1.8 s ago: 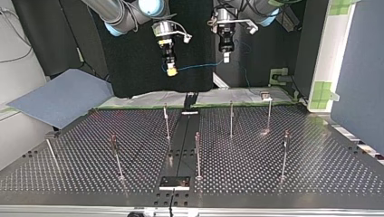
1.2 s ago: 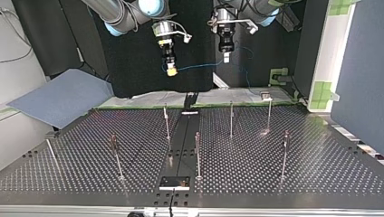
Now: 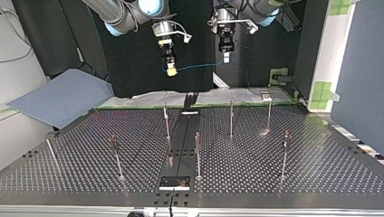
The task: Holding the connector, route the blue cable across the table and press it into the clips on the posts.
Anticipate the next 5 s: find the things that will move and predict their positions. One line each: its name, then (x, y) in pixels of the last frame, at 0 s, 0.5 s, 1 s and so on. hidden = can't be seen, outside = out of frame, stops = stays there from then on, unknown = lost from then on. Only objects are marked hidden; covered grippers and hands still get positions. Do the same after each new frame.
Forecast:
robot's right gripper: (173, 72) (173, 72) (173, 72) (173, 72) (173, 72) (173, 72) (173, 72) (173, 72) (173, 70) (172, 62) (179, 63)

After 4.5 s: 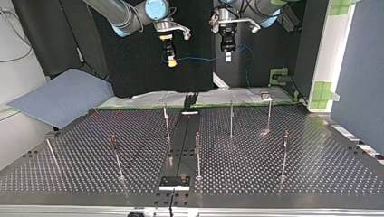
blue cable with connector: (230, 56) (232, 60) (236, 69) (241, 77) (246, 86) (256, 98) (266, 110) (272, 123) (278, 127) (280, 129) (280, 132)
robot's left gripper: (228, 61) (231, 66) (253, 74) (265, 82) (277, 91) (288, 103) (298, 116) (299, 130) (310, 135) (309, 138) (308, 135)
robot's right gripper: (172, 62) (179, 63) (190, 77) (199, 88) (206, 96) (212, 108) (218, 119) (224, 130) (238, 137) stops

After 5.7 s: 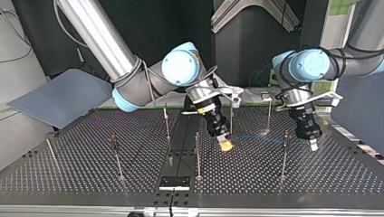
robot's left gripper: (316, 150) (320, 158) (318, 162) (323, 153) (318, 141) (305, 124) (294, 119) (283, 123) (276, 136) (268, 145) (263, 153)
robot's right gripper: (227, 142) (222, 146) (222, 147) (223, 144) (223, 142) (223, 141) (219, 142) stops

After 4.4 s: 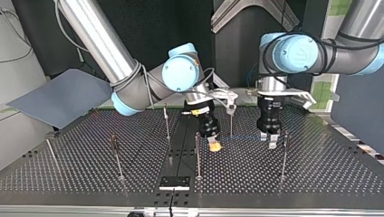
blue cable with connector: (276, 137) (276, 137) (276, 137) (276, 136) (277, 131) (276, 122) (274, 116) (272, 117) (271, 119) stops
robot's left gripper: (269, 144) (266, 152) (264, 154) (263, 150) (268, 139) (262, 122) (255, 103) (249, 102) (248, 104) (248, 110) (246, 106)
robot's right gripper: (216, 142) (216, 142) (216, 142) (216, 142) (216, 135) (215, 129) (213, 113) (210, 101) (206, 102) (207, 105) (207, 106)

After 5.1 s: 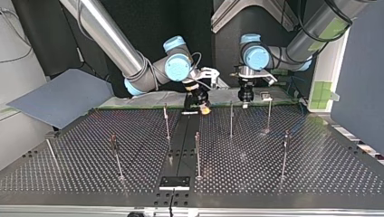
blue cable with connector: (270, 121) (269, 120) (268, 117) (267, 117) (267, 117) (266, 115) (265, 114) (264, 118) (263, 120) stops
robot's left gripper: (246, 107) (246, 117) (246, 123) (250, 122) (250, 120) (249, 113) (241, 104) (233, 95) (218, 101) (215, 110) (212, 117)
robot's right gripper: (206, 107) (200, 110) (195, 113) (191, 115) (190, 116) (186, 118) stops

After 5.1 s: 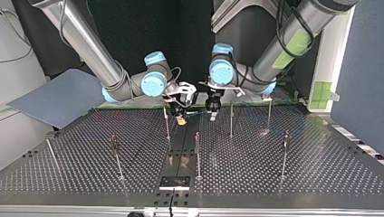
blue cable with connector: (262, 122) (262, 122) (262, 121) (261, 118) (259, 112) (256, 111) (255, 114) (253, 120) (251, 123) (249, 125) (248, 125)
robot's left gripper: (212, 116) (215, 117) (216, 117) (217, 121) (220, 122) (217, 119) (217, 127) (223, 145) (221, 156) stops
robot's right gripper: (183, 118) (184, 118) (183, 118) (181, 122) (175, 128) (171, 134) (167, 136) (168, 136) (165, 140) (156, 146) (151, 147)

